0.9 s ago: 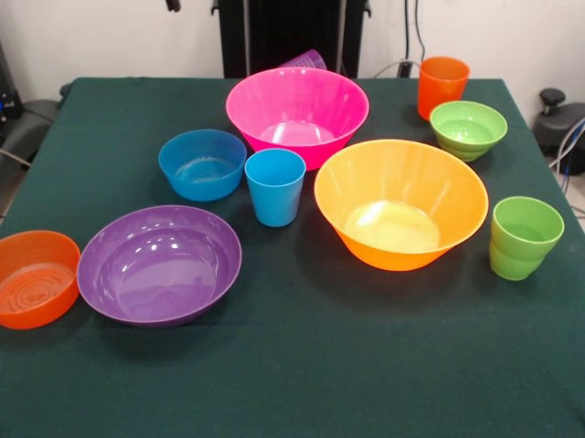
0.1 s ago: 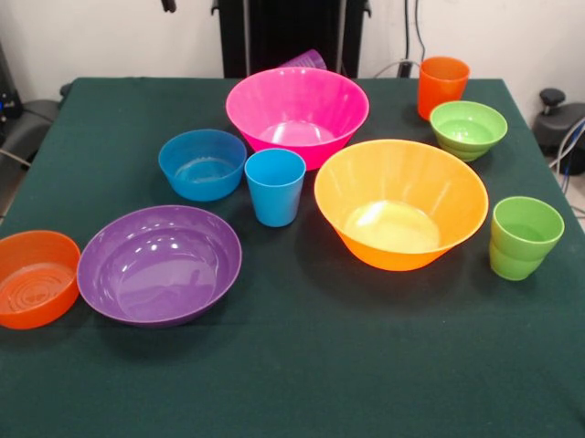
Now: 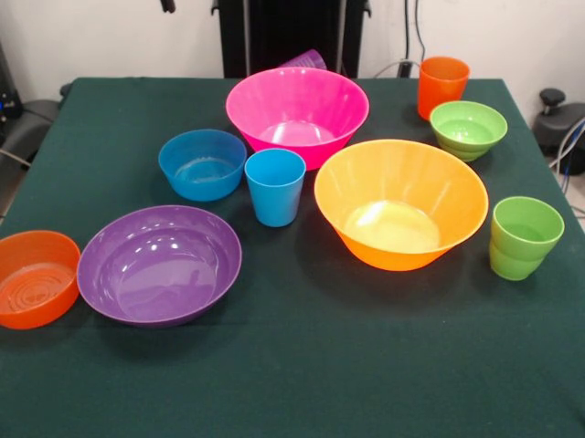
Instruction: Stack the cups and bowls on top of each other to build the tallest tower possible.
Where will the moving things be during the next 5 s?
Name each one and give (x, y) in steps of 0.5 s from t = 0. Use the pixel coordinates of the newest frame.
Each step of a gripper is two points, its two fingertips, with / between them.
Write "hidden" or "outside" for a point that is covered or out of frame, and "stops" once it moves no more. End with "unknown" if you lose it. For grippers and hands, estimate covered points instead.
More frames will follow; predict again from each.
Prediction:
gripper: (170, 5)/outside (173, 8)/outside (188, 24)/(216, 10) (201, 33)/(228, 17) (185, 37)/(212, 23) (134, 41)/(163, 30) (62, 49)/(93, 38) (8, 46)/(38, 33) outside outside outside

